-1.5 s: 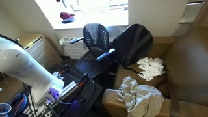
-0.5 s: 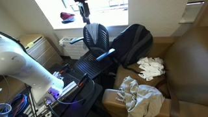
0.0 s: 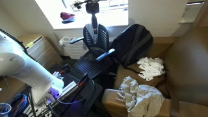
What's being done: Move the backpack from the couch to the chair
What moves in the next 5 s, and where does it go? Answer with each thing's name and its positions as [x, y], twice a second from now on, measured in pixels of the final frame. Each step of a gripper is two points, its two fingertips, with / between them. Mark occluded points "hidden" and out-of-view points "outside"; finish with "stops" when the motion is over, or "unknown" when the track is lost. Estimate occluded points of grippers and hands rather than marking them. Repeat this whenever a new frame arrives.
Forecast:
gripper: [97, 34]/[96, 30] [111, 41]/[112, 35] [114, 37]/[117, 30] [132, 24]/[136, 15] [133, 26]/[137, 17] [136, 28]/[135, 21] [131, 27]/[133, 22] [132, 28]/[132, 24] [132, 30]/[133, 25] [133, 29]/[135, 23] [132, 34]/[131, 29]

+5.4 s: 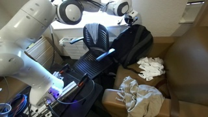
black backpack: [132, 45] [133, 45] [146, 34] [152, 20] [134, 8] [111, 7] [90, 9] [89, 27] [95, 37] [98, 39] [98, 37]
gripper: [132, 34]/[131, 30] [132, 34]/[132, 32] [144, 27]/[144, 26] [150, 1]/outside outside outside outside [95, 9]/[94, 9] [98, 24]/[97, 23] [102, 27]/[102, 26] [101, 24]/[100, 23]

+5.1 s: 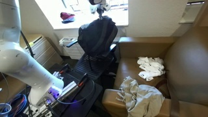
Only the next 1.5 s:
gripper: [100, 24]/[100, 22] [100, 25]/[99, 22] [104, 23]/[102, 17] [106, 22]/[104, 19]

